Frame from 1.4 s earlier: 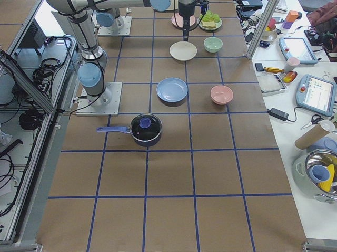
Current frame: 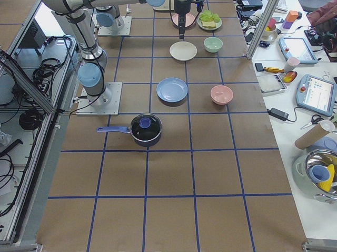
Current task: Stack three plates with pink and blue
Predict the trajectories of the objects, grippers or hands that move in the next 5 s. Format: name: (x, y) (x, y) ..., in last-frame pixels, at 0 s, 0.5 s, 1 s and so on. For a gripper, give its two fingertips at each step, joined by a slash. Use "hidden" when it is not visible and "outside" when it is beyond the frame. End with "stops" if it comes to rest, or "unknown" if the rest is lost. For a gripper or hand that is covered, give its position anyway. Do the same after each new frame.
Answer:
pink plate: (184, 20) (184, 20) (184, 20) (184, 20) hidden hidden (185, 20) (187, 21) (190, 31) (190, 39) (186, 44)
left gripper: (182, 39)/(182, 36) (182, 40)/(182, 37) (183, 41)/(183, 38) (183, 48)/(184, 44) (184, 74)/(185, 70) (182, 93)/(183, 89) (178, 104)/(179, 100) (172, 109)/(173, 104) (171, 108)/(172, 103) (171, 107)/(172, 103) (171, 105)/(172, 102)
right gripper: outside outside outside outside (185, 22)/(185, 19) (184, 26)/(185, 23) (185, 28)/(185, 25) (187, 28)/(187, 26) (189, 38)/(189, 36) (188, 47)/(188, 45) (184, 52)/(184, 50)

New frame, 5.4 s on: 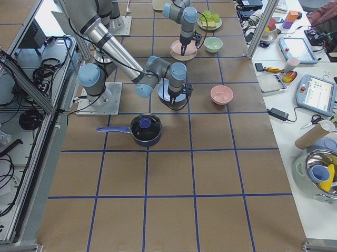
blue plate: (173, 90) (178, 88) (181, 79) (185, 64) (187, 51) (186, 49) stops
left gripper: (172, 104)/(172, 102) (177, 102)/(177, 100) (180, 91)/(180, 89) (182, 74)/(182, 72) (183, 59)/(183, 57) (181, 57)/(181, 55) (180, 56)/(180, 54) (187, 56)/(187, 53) (200, 53)/(199, 50) (198, 48)/(197, 45) (195, 43)/(194, 40)
right gripper: (182, 56)/(183, 54) (186, 48)/(186, 46) outside outside outside outside outside outside outside outside outside

